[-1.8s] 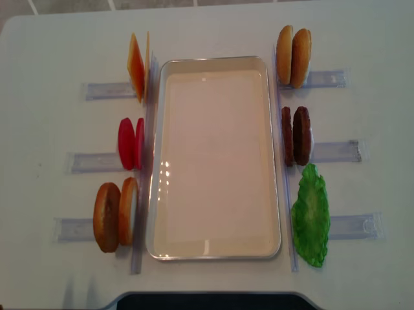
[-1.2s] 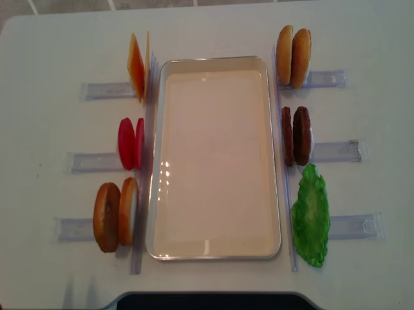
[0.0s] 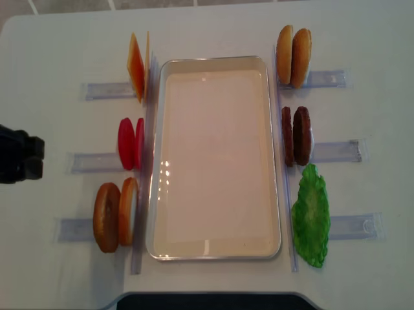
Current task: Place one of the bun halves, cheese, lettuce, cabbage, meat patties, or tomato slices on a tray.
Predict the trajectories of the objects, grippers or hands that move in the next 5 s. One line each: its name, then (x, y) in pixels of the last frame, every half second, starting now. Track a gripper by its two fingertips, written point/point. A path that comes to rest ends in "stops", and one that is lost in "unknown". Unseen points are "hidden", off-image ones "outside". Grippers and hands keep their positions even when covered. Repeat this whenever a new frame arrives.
bun half with white cut face: (129, 212) (129, 212) (129, 212) (129, 212) (128, 212) (128, 212) (126, 205) (123, 195) (121, 186) (151, 158) (191, 141)
black robot gripper: (41, 172)/(35, 173) (77, 165)/(68, 166) (113, 173)/(100, 174) (138, 189)/(120, 190) (138, 196)/(121, 197) (137, 204)/(123, 204) (136, 197)/(122, 198) (134, 184)/(121, 186) (132, 172)/(120, 175) (154, 149)/(144, 154) (185, 137)/(178, 143)

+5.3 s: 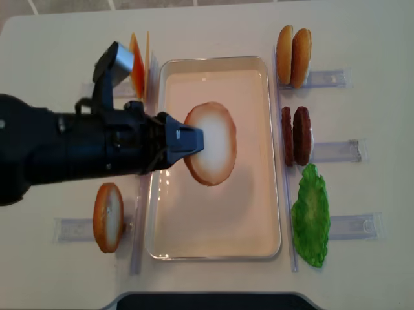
bun half with white cut face: (210, 143) (238, 162) (235, 166) (228, 167) (227, 175) (224, 175) (222, 178) (217, 186) stops
black robot gripper: (202, 139)/(196, 146) (228, 155)/(223, 160) (227, 158)/(222, 163) (221, 160)/(216, 165) (221, 168)/(216, 172) (220, 167)/(213, 174) (218, 168)/(206, 179) (209, 172)/(194, 184) (193, 166)/(176, 176) (157, 143)/(139, 152) (88, 139)/(71, 147)

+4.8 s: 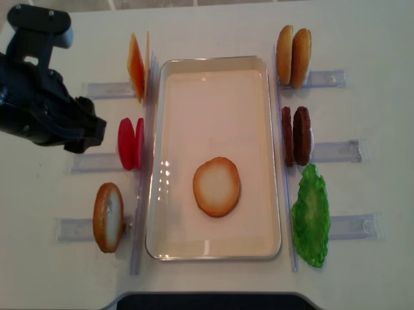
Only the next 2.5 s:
black robot gripper: (101, 137)/(83, 146) (61, 142)/(45, 148) outside outside outside outside

